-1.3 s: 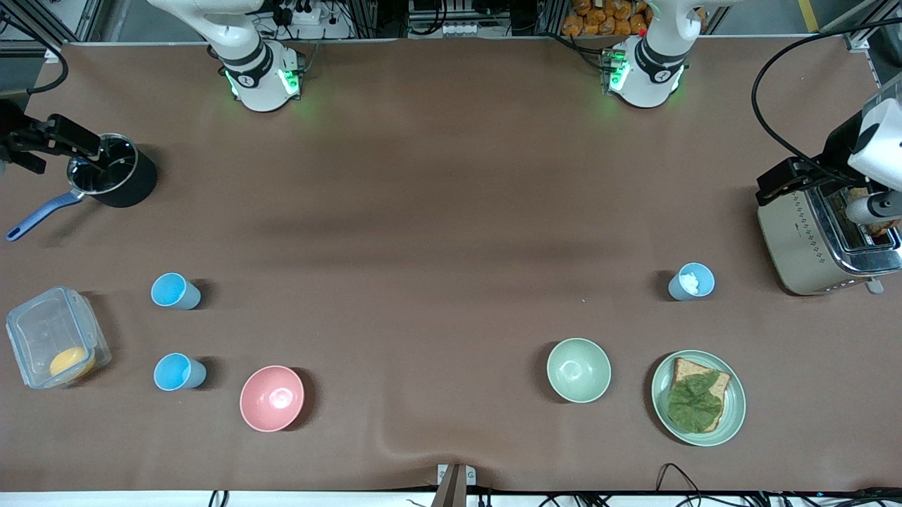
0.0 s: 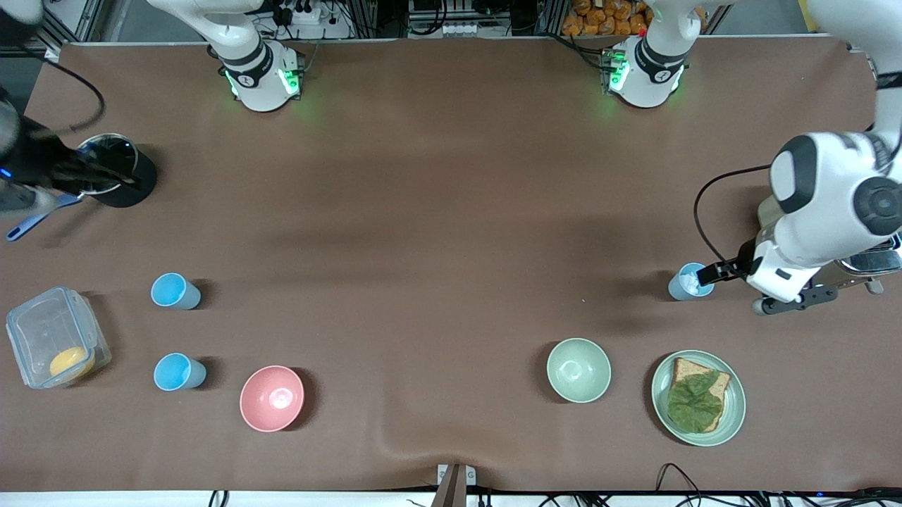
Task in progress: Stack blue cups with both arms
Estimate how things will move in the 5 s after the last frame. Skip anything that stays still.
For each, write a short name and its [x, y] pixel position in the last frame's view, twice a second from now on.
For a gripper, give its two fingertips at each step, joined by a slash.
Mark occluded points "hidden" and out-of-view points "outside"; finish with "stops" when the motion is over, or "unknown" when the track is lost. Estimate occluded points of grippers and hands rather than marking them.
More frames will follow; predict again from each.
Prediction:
blue cup with white contents: [692, 282] [692, 282] [692, 282] [680, 281] [639, 277] [521, 256] [472, 252] [451, 252] stops
empty blue cup: [175, 292] [175, 292] [175, 292] [175, 292] [175, 292] [175, 292] [175, 292] [179, 288] [177, 273] [225, 250] [323, 228]
robot's left gripper: [703, 281]/[745, 272] [703, 282]/[735, 274] [703, 282]/[727, 276] [701, 282]/[708, 280] [652, 276]/[653, 276] [525, 247]/[526, 247] [484, 246]/[485, 246] [458, 243]/[459, 243] [454, 254]/[465, 246] [452, 264]/[484, 242] [508, 268]/[543, 244]
robot's right gripper: [83, 191]/[137, 186] [124, 220]/[169, 219] [115, 256]/[155, 258] [116, 280]/[156, 279] [125, 285]/[161, 282] [132, 287]/[168, 285] [156, 289]/[177, 288] [169, 289]/[171, 289] [166, 275]/[167, 275] [209, 249]/[211, 249] [307, 234]/[310, 234]

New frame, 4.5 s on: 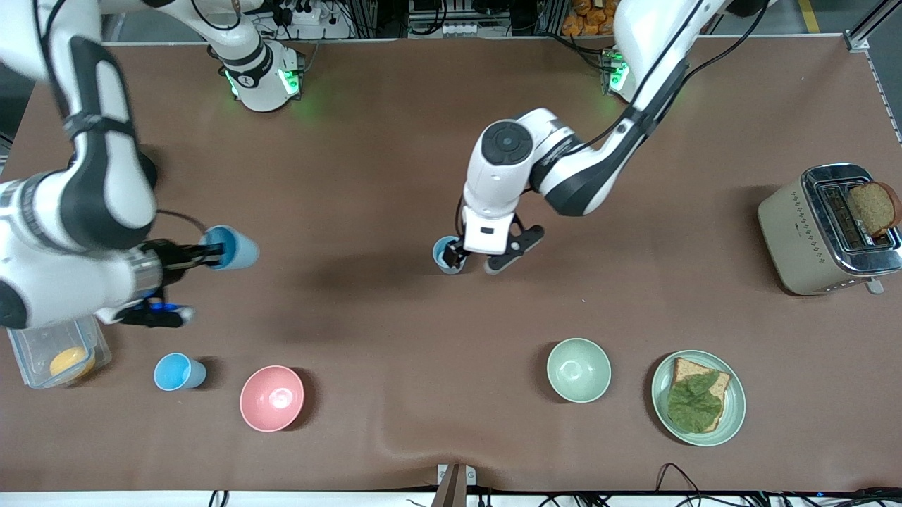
empty blue cup: [230, 248] [331, 226] [422, 208] [435, 221] [448, 235] [452, 246] stops
robot's left gripper: [455, 264]/[487, 242] [514, 268]/[550, 244] [584, 262]/[626, 241] [671, 244]/[721, 231] [707, 206]/[762, 190] [738, 208]/[792, 195] [744, 188]/[799, 177] [739, 187]/[795, 176] [743, 196]/[799, 186] stops
robot's right gripper: [217, 248]/[219, 248] [315, 234]/[317, 233] [417, 216]/[419, 215] [432, 233]/[434, 232] [437, 247]/[439, 246] [434, 252]/[435, 251] [429, 258]/[436, 254] [415, 262]/[450, 248] [340, 254]/[386, 245] [197, 272]/[249, 258] [98, 199]/[156, 192]

